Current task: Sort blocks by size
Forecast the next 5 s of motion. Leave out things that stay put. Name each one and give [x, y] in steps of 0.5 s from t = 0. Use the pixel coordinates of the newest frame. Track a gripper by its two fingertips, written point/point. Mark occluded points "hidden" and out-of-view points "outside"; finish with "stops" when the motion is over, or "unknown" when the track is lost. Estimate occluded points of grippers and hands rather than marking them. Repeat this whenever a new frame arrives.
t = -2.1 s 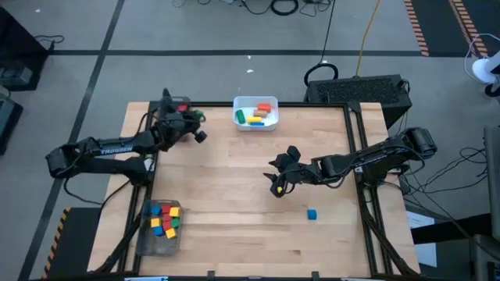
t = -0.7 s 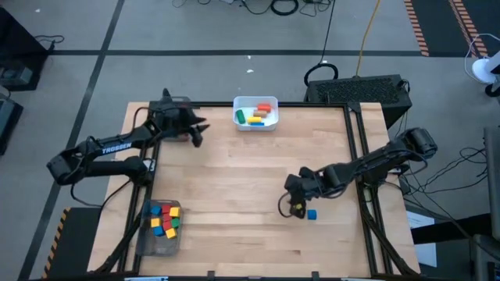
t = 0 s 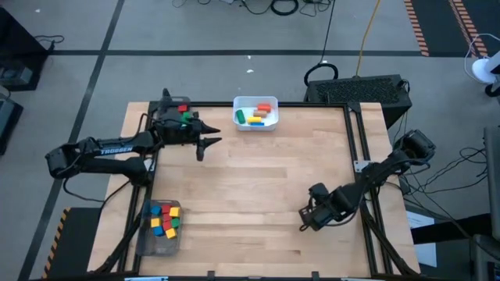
blue cube: hidden hidden [287, 210] [272, 204] [255, 194] [252, 191] [250, 199] [249, 201] [248, 201] [248, 201] [231, 172]
robot's left gripper: [221, 131]/[222, 138] [221, 131]/[222, 138] [225, 145]/[224, 153] [227, 169]/[224, 177] [233, 185]/[230, 192] [247, 194]/[243, 201] [253, 196]/[247, 206] [252, 197]/[246, 206] [250, 201]/[247, 206] [250, 201]/[248, 204] [250, 182]/[249, 186]
robot's right gripper: [311, 213]/[320, 208] [307, 218]/[316, 214] [303, 217]/[307, 214] [270, 213]/[273, 209] [253, 199]/[256, 195] [251, 195]/[254, 191] [248, 206]/[250, 202] [247, 204]/[250, 200] [246, 205]/[248, 200] [244, 205]/[248, 198] [257, 198]/[262, 188]

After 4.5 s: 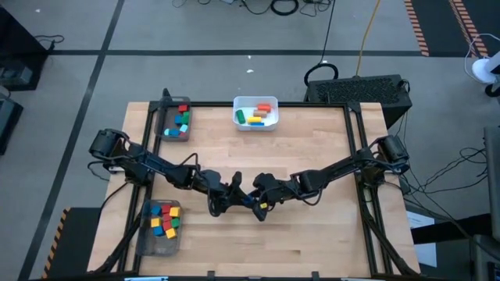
blue cube: [248, 201] [231, 172] [215, 144] [205, 126] hidden hidden hidden hidden [182, 130] stops
robot's left gripper: [250, 201]/[248, 204] [250, 182]/[249, 186] [228, 142]/[229, 146] [196, 117]/[198, 121] [175, 114]/[179, 116] [173, 114]/[182, 120] [192, 116]/[200, 124] [208, 123]/[211, 129] [198, 137]/[198, 137] [188, 144]/[188, 144] [183, 147]/[183, 147]
robot's right gripper: [244, 205]/[248, 198] [257, 198]/[262, 188] [272, 198]/[279, 189] [273, 197]/[279, 189] [273, 197]/[279, 188] [273, 196]/[280, 188] [276, 182]/[283, 173] [291, 160]/[291, 160] [296, 157]/[296, 157] [302, 153]/[302, 153] [311, 149]/[311, 149]

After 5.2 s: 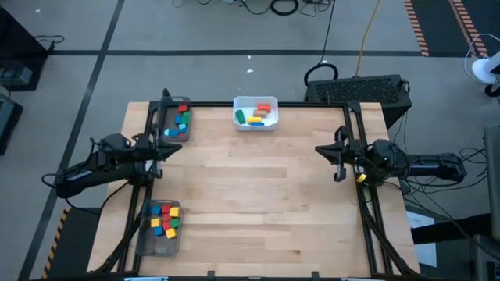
robot's left gripper: [182, 146]/[182, 146] [183, 147]/[183, 147] [189, 150]/[189, 150] [194, 153]/[194, 153] [195, 155]/[195, 155] [196, 157]/[196, 157] stops
robot's right gripper: [314, 149]/[314, 149] [314, 154]/[314, 154] [311, 161]/[311, 161] stops

